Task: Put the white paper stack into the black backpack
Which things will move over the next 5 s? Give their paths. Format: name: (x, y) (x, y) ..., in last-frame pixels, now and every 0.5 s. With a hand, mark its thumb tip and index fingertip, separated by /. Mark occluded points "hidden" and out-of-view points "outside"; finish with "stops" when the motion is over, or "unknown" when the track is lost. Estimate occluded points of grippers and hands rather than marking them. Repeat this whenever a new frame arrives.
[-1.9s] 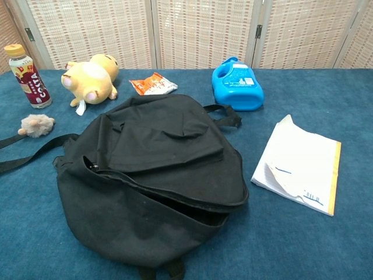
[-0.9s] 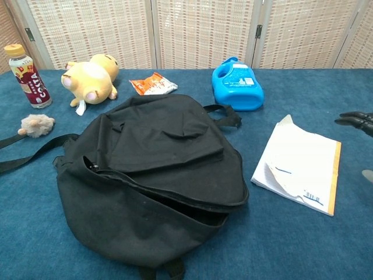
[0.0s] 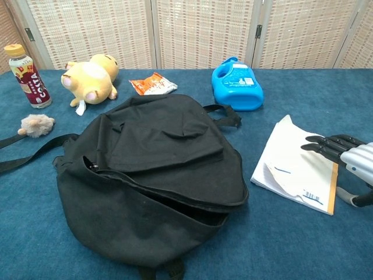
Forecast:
white paper stack: (299, 165) (288, 157) (277, 146) (274, 141) (276, 141) (285, 143) (309, 121) (331, 65) (331, 46) (329, 44) (331, 49)
left robot hand: outside outside outside outside outside outside outside (38, 142)/(73, 114) (74, 161)/(109, 134) (116, 185)/(152, 158) (133, 193)/(169, 164)
right robot hand: (334, 189)/(301, 147) (319, 177)/(290, 134) (303, 162)/(271, 114) (296, 154)/(269, 114) (296, 154)/(284, 139) (305, 157)/(303, 149) (337, 133)/(336, 124) outside outside outside outside

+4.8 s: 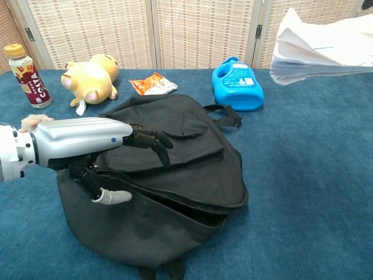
white paper stack: (331, 47) (332, 51) (332, 52) (333, 53) (335, 51) (325, 65) (282, 133) (199, 184) (166, 181) (151, 173) (155, 164)
black backpack: (152, 180) (152, 179) (152, 179) (151, 179) (151, 177) (149, 167) (147, 163) stops
left robot hand: (131, 196)/(168, 166) (136, 190)/(171, 160) (136, 181)/(158, 163) (137, 176)/(144, 169) (133, 155)/(136, 150) (120, 92)/(123, 85) (117, 76)/(118, 72) (114, 74)/(116, 69) (112, 75)/(114, 69) (111, 73)/(112, 68) (109, 74)/(111, 68)
right robot hand: outside outside outside outside outside outside (350, 144)/(349, 122) (246, 187)/(240, 175) (200, 185)/(197, 176) (178, 174)/(177, 166) (179, 169)/(169, 151)

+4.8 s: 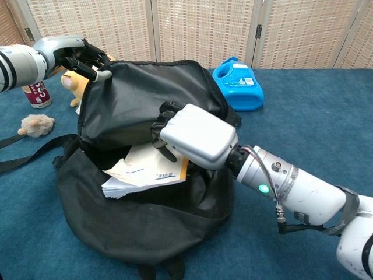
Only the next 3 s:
white paper stack: (150, 164) (162, 164) (167, 166) (167, 169) (167, 171) hidden hidden
black backpack: (147, 162) (147, 162) (147, 163) (148, 172) (149, 179) stops
left robot hand: (111, 73)/(112, 68) (107, 74)/(108, 68) (104, 78)/(107, 71) (87, 92)/(97, 72) (59, 99)/(68, 69) outside outside
right robot hand: (176, 169)/(175, 161) (182, 170)/(160, 137) (216, 171)/(168, 109) (294, 147)/(259, 69) (363, 126)/(341, 36) outside outside

